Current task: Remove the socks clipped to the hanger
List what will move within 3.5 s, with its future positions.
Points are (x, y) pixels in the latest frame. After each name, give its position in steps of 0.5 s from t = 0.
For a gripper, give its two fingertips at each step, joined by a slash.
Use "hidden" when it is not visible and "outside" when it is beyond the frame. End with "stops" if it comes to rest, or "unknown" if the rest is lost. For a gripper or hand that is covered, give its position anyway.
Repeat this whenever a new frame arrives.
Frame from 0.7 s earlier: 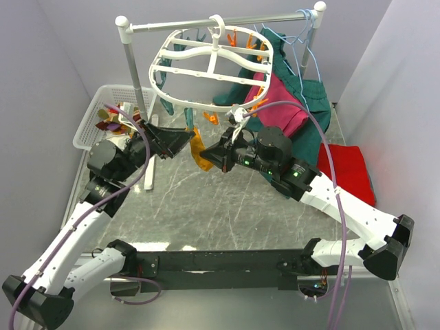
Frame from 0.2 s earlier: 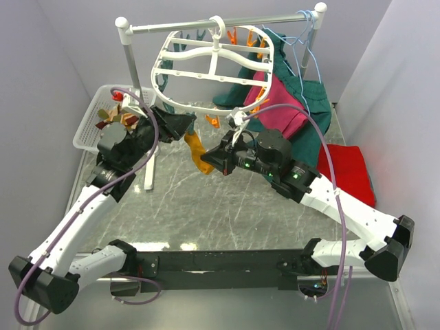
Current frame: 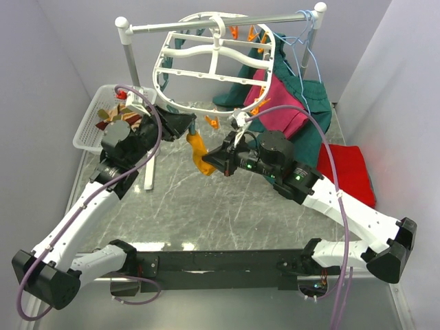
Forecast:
orange sock: (200, 154) (207, 173) (214, 193) (212, 191) (200, 167) (136, 144) (128, 112) (128, 107)
robot's left gripper: (190, 115)/(194, 115) (188, 114)/(196, 114) (199, 162)/(205, 171) (215, 190)/(216, 195) (202, 163)/(202, 163) (121, 140)/(121, 140) (109, 103)/(116, 94) (107, 130)/(119, 112)
robot's right gripper: (203, 156)/(203, 156) (210, 175)/(210, 175) (217, 193)/(217, 193) (216, 201)/(216, 201) (215, 204)/(225, 185) (222, 208)/(233, 190) (230, 211)/(242, 197) (228, 211)/(241, 200)

